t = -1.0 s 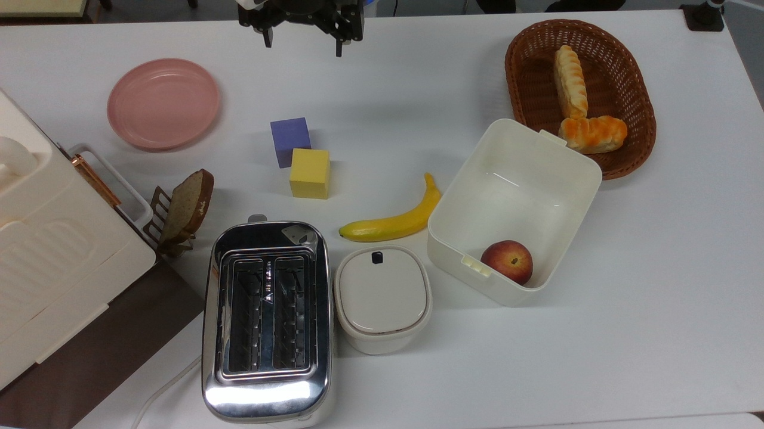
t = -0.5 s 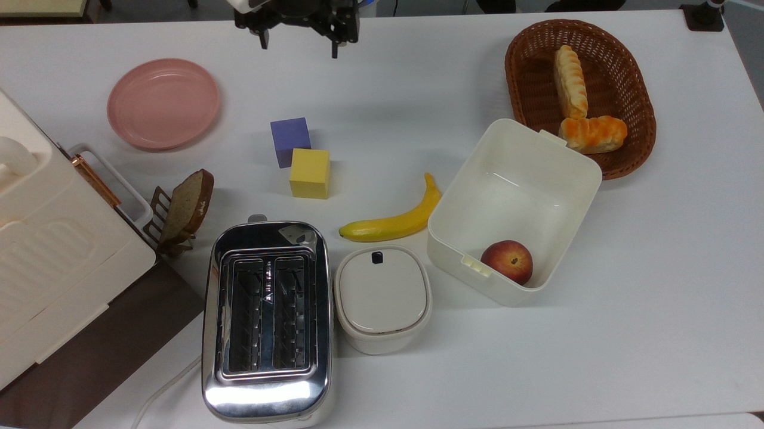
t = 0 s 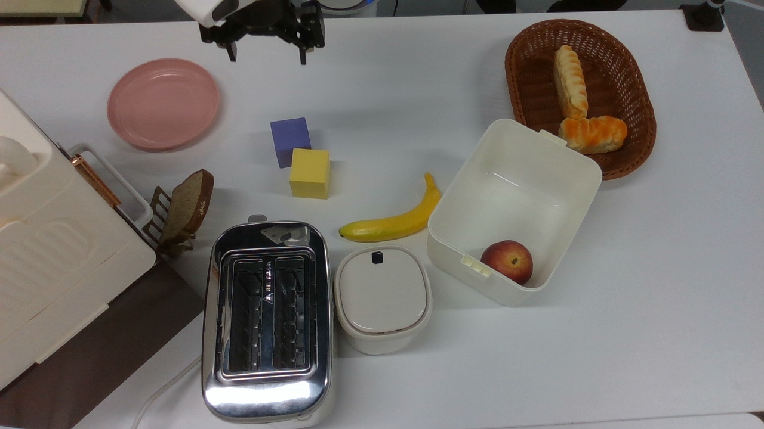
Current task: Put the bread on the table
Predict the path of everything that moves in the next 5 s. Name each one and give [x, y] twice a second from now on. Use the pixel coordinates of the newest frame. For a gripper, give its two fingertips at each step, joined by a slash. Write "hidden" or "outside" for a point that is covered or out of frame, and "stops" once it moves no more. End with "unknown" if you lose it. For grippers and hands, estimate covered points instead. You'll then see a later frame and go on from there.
gripper: [238, 54]/[301, 57] [255, 87]/[313, 85] [257, 109]/[312, 106] [258, 114]/[312, 110] [259, 127]/[313, 125] [264, 140]/[316, 142] [283, 154]/[334, 157] [297, 166]/[347, 172] [296, 167]/[346, 172] [303, 137]/[357, 141] [438, 113]/[490, 116]

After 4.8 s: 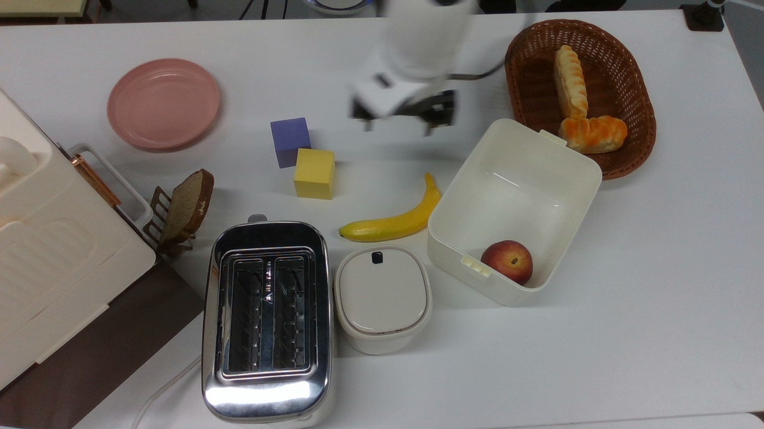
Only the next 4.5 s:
long pale bread roll: [571, 82] [571, 82] [571, 82] [571, 83] [553, 65] [483, 67] [414, 108] [414, 145] [421, 147] [423, 148]
gripper: [370, 126]/[424, 130] [492, 92]/[543, 94] [544, 69]/[592, 72] [550, 98]/[585, 102] [571, 83]/[581, 84] [470, 72]/[476, 72] [404, 120]/[410, 120] [360, 130]/[407, 135] [248, 93]/[307, 92] [220, 48]/[281, 50]

